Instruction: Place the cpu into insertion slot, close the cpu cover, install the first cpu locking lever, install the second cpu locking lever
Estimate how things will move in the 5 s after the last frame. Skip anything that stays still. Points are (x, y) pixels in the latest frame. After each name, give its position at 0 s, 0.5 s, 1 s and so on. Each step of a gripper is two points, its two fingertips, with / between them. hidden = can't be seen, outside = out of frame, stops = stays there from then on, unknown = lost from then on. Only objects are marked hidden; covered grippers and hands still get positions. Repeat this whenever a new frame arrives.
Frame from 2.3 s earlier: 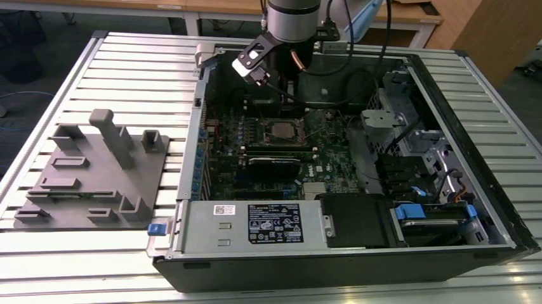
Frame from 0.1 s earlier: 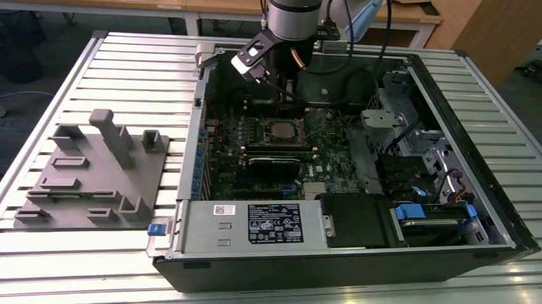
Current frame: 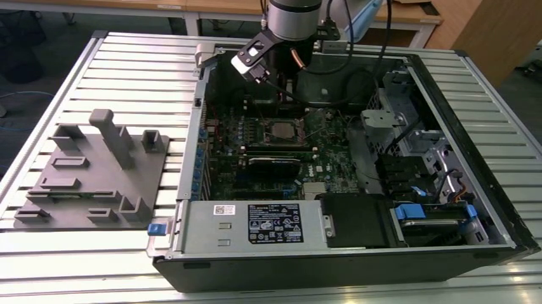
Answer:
gripper: (283, 121)/(283, 121) (283, 121)/(283, 121) (283, 121)/(283, 121) (286, 121)/(286, 121) (286, 120)/(286, 120) (286, 120)/(286, 119) (289, 120)/(289, 119) (289, 119)/(289, 118) (290, 118)/(290, 118) (296, 118)/(296, 118) (302, 118)/(302, 118)

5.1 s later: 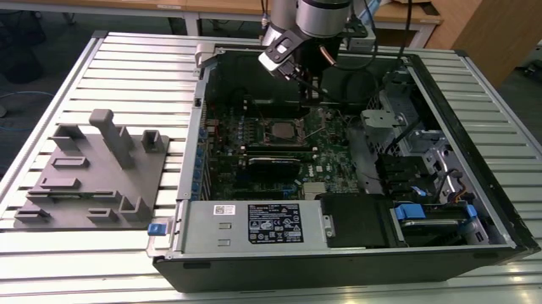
gripper: (304, 118)/(303, 118) (310, 118)/(310, 118) (315, 118)/(315, 118) (320, 119)/(320, 118) (326, 119)/(326, 118) (331, 119)/(331, 118) (333, 119)/(333, 119) (333, 121)/(333, 121) stops

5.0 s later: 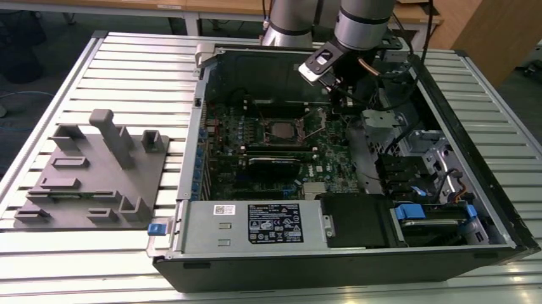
metal cpu locking lever: (315, 132) (314, 130) (310, 128) (305, 126) (300, 124) (296, 124) (293, 124) stops
gripper: (331, 124)/(331, 124) (326, 124)/(326, 124) (319, 124)/(319, 124) (311, 124)/(311, 124) (305, 124)/(305, 124) (300, 124)/(300, 124) (297, 124)/(297, 124) stops

